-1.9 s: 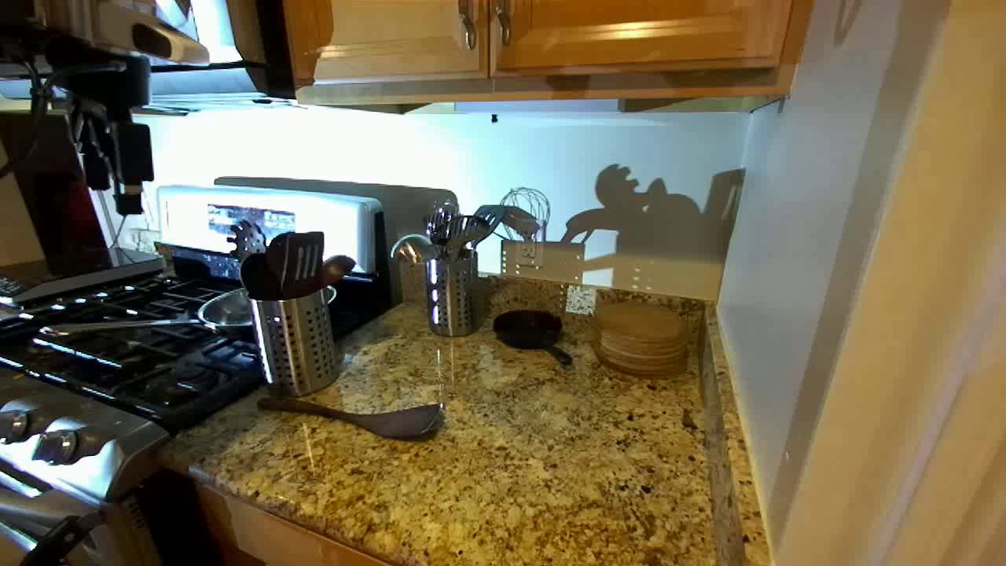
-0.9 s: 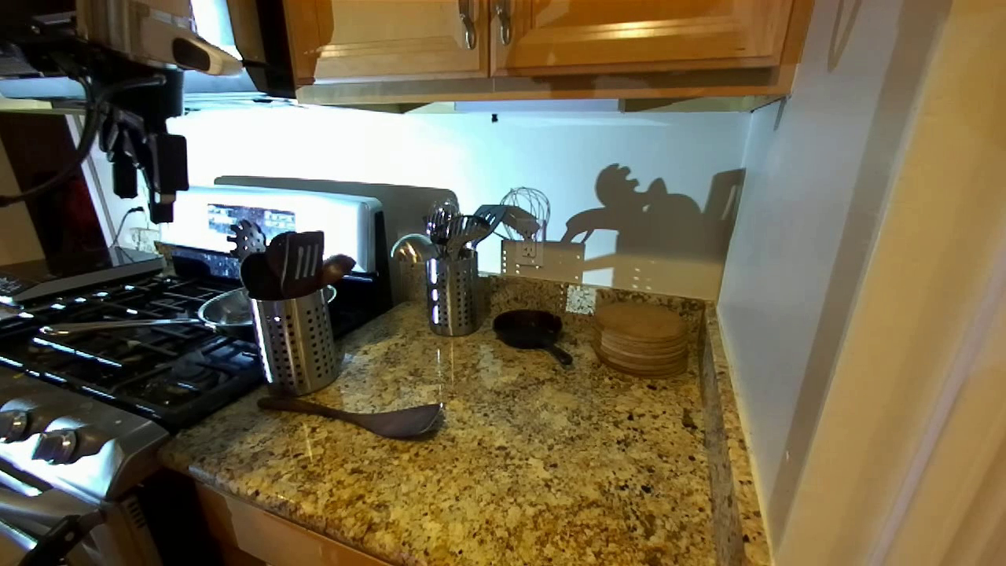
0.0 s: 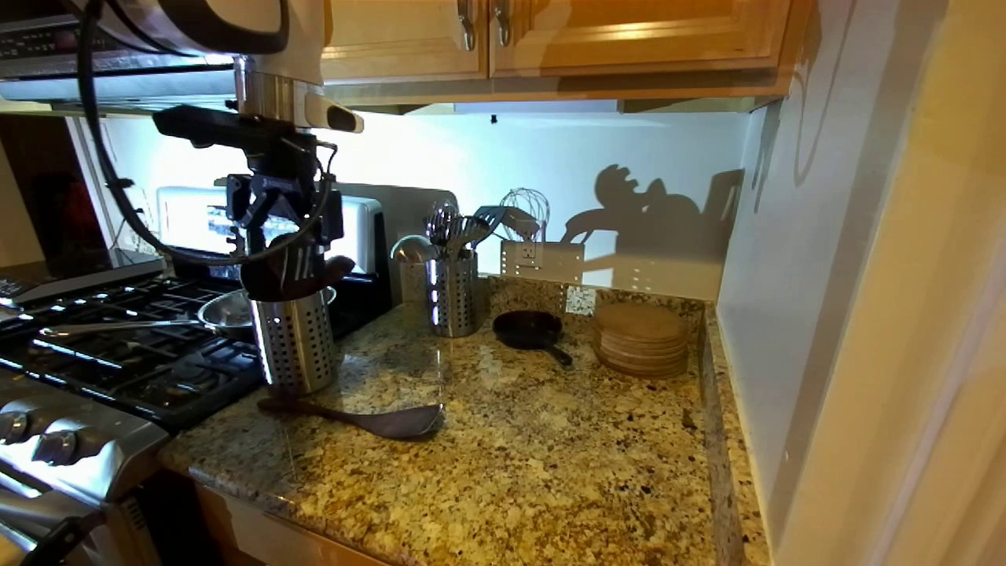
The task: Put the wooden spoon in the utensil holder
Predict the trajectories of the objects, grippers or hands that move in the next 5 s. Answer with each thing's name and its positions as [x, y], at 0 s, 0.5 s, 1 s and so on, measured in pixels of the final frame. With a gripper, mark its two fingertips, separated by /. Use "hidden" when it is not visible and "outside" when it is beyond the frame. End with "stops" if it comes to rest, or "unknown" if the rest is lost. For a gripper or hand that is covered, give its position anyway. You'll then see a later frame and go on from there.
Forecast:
gripper: [316, 269]/[259, 256] [334, 278]/[276, 268] [337, 279]/[279, 270] [385, 315]/[327, 305] [417, 365]/[363, 353] [418, 368]/[364, 356] [429, 404]/[376, 387] [457, 420]/[403, 398] [464, 428]/[410, 402] [448, 433]/[397, 404] [441, 441]/[393, 410]

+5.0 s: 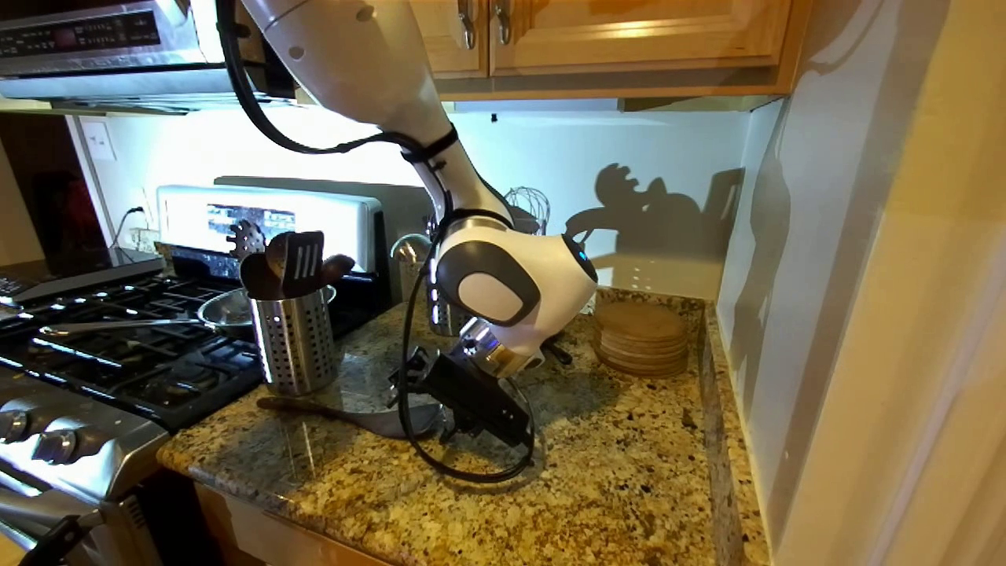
dark wooden spoon: [365, 418] [365, 418] [365, 418] [365, 418] [359, 418] [343, 418] [336, 418] [337, 416] [342, 411] [353, 398] [368, 375]
gripper: [441, 441]/[393, 410] [445, 438]/[400, 406] [441, 435]/[396, 403] [427, 433]/[384, 401] [419, 434]/[381, 405] [402, 432]/[386, 420] [393, 428]/[387, 424] [394, 429]/[389, 425] [394, 416]/[390, 412] [404, 395]/[401, 393] [422, 363]/[419, 360]

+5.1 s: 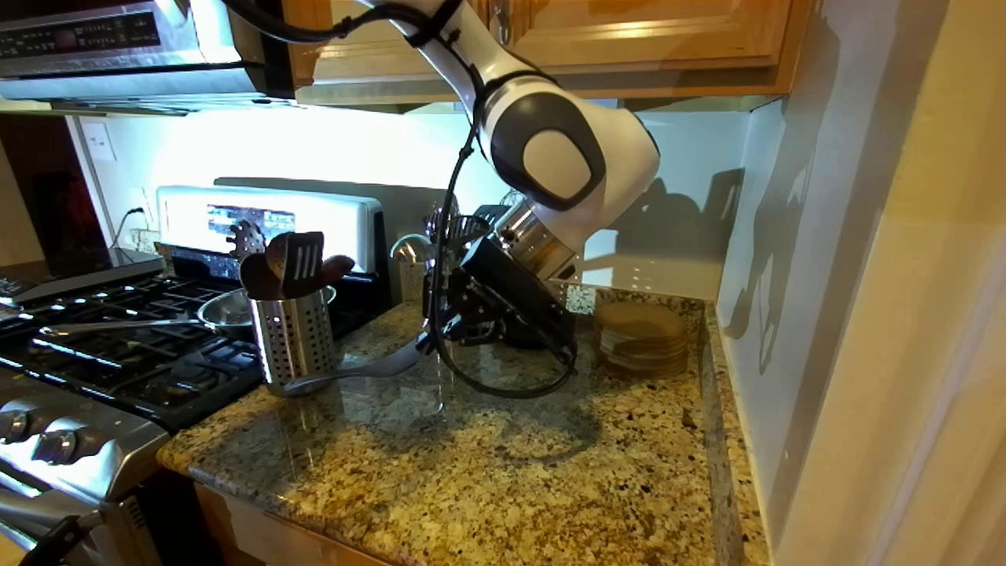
dark wooden spoon: [373, 368] [396, 330] [429, 302] [437, 281] [430, 261] [418, 242] [401, 207] [372, 138] [354, 96] [331, 75] [300, 81]
gripper: [426, 352]/[423, 349] [442, 303]/[438, 300] [463, 265]/[458, 263] [462, 232]/[457, 232] [455, 219]/[450, 219] [453, 211]/[447, 211] [411, 129]/[405, 130] [373, 52]/[368, 53] outside outside outside

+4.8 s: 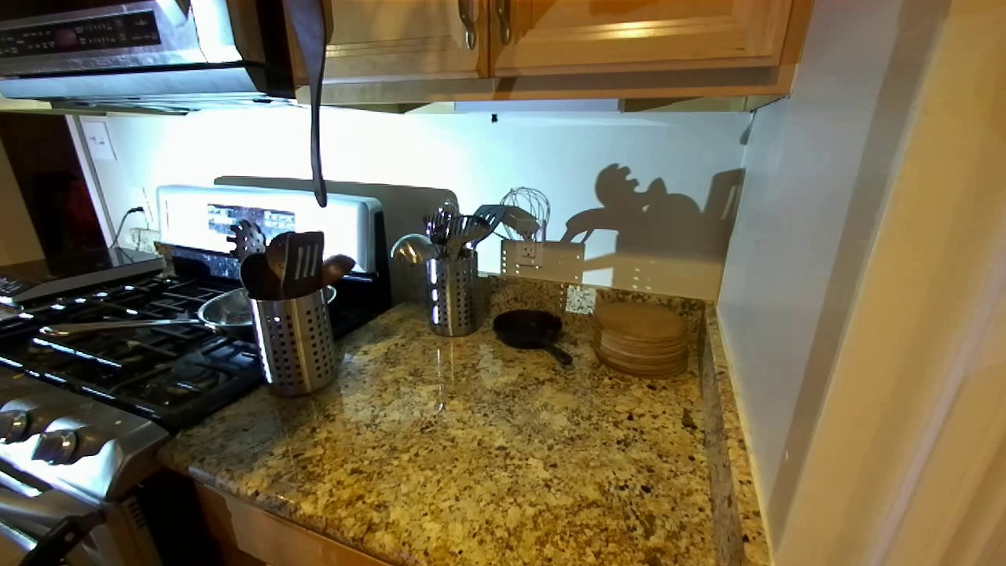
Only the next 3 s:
dark wooden spoon: [314, 75] [277, 90] [278, 121] [280, 153] [286, 187] [283, 225] [277, 278]
gripper: outside outside [273, 34]/[269, 35] [285, 83]/[282, 84] [292, 119]/[289, 120] [282, 163]/[280, 164] [275, 182]/[266, 186]

